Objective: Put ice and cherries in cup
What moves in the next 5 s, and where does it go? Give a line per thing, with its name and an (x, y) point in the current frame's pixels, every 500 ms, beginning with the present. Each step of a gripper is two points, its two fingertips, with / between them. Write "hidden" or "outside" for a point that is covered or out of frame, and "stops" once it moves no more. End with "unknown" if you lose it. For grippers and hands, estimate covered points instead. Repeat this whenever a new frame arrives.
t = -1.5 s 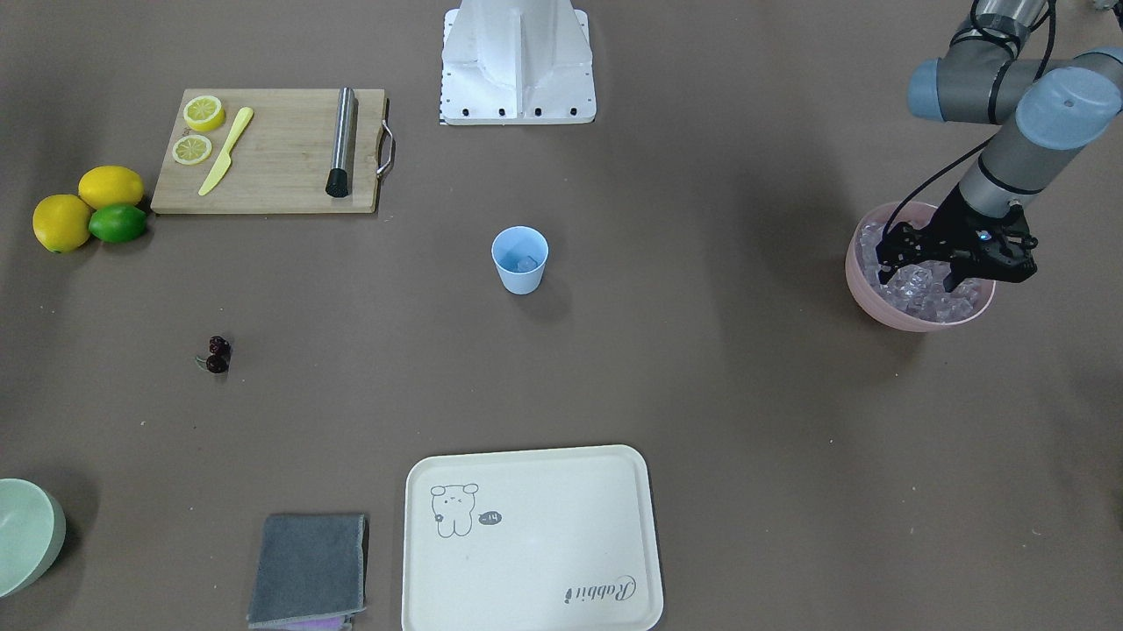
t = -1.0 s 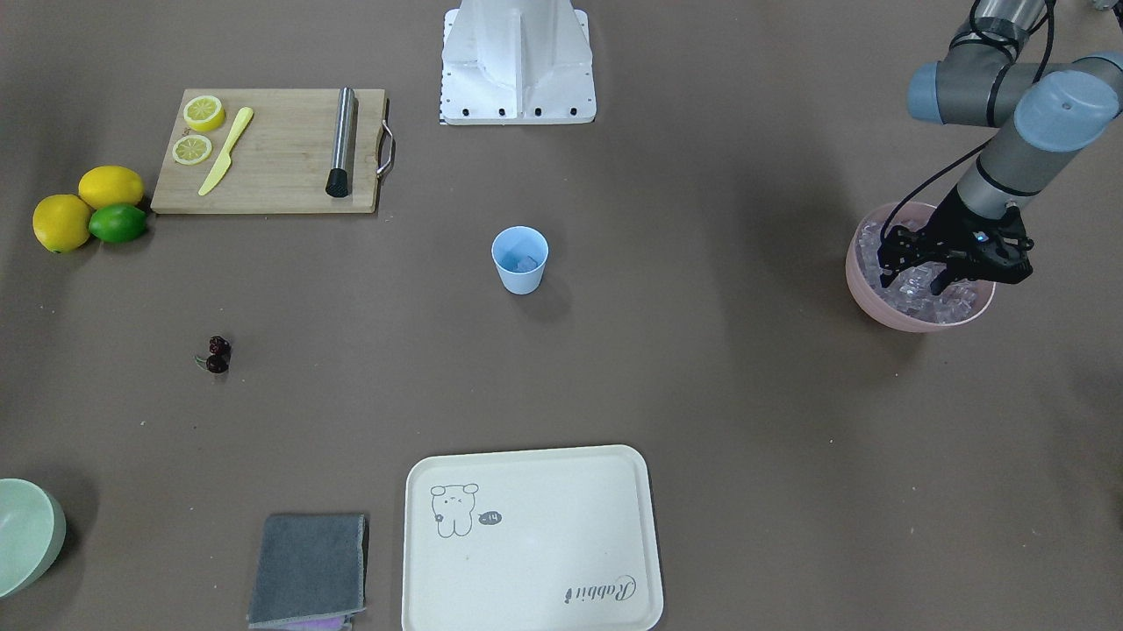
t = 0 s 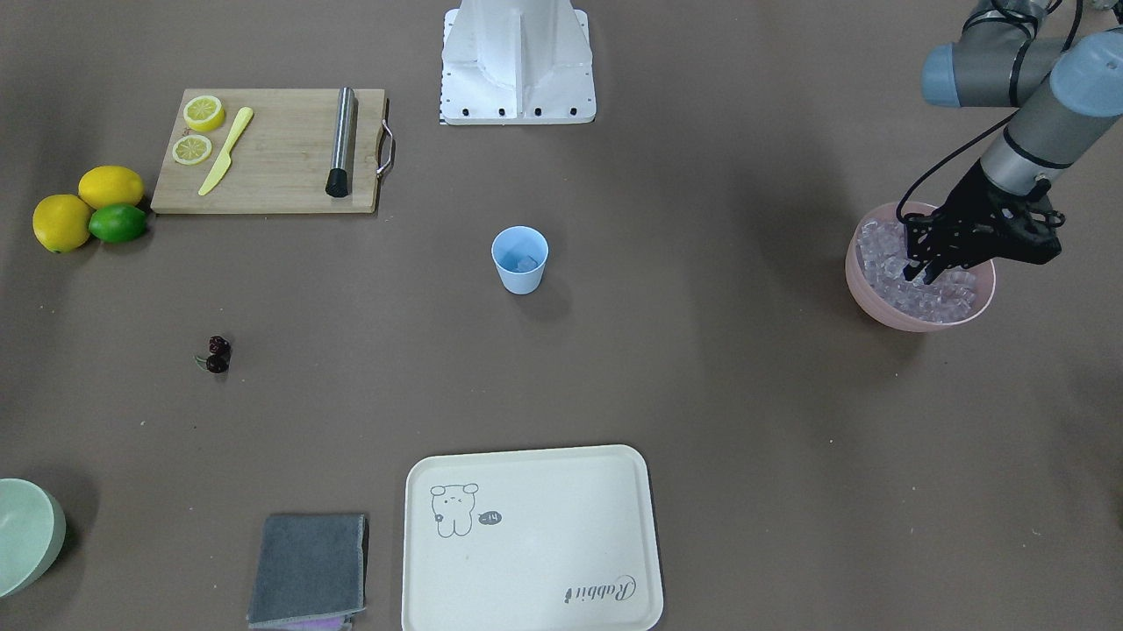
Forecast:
clear ice cube: (919, 273) (797, 266) (675, 258) (574, 252) (525, 253) (523, 260) stops
robot's left gripper: (922, 281)/(907, 278) (903, 278)/(887, 273) (719, 275)/(702, 271) (563, 251)/(547, 248) (526, 256)/(512, 253) (529, 246)/(505, 242) (615, 233)/(546, 224) (725, 256)/(647, 256) (751, 273)/(671, 274) (783, 280)/(704, 282) (813, 283)/(732, 285)
robot's right gripper: outside outside outside outside outside outside outside (69, 260)/outside (138, 285)/(66, 306) (205, 334)/(138, 349) (254, 337)/(192, 346)

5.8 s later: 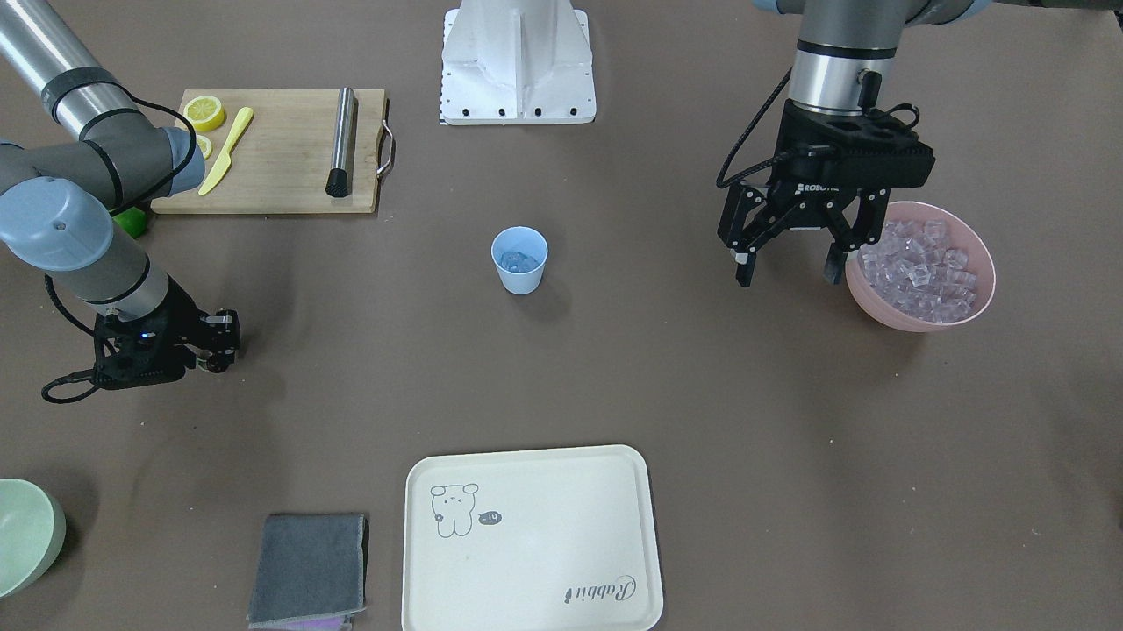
dark red cherries: (218, 354) (289, 329) (359, 304) (430, 279) (481, 255) (528, 234) (527, 246) (525, 258) stops
robot's left gripper: (817, 281)/(735, 282) (818, 281)/(737, 282) (862, 284)/(779, 287) (998, 281)/(912, 288) (1098, 264)/(1010, 275) outside/(1048, 270) outside/(1061, 268) outside/(1070, 257) outside outside outside
robot's right gripper: (246, 346)/(207, 351) (237, 350)/(228, 351) (281, 324)/(272, 326) (432, 262)/(423, 266) (513, 230)/(505, 234) (530, 220)/(522, 224) (526, 224)/(516, 229) (508, 209)/(448, 233) (348, 212)/(270, 227) (43, 218)/outside outside

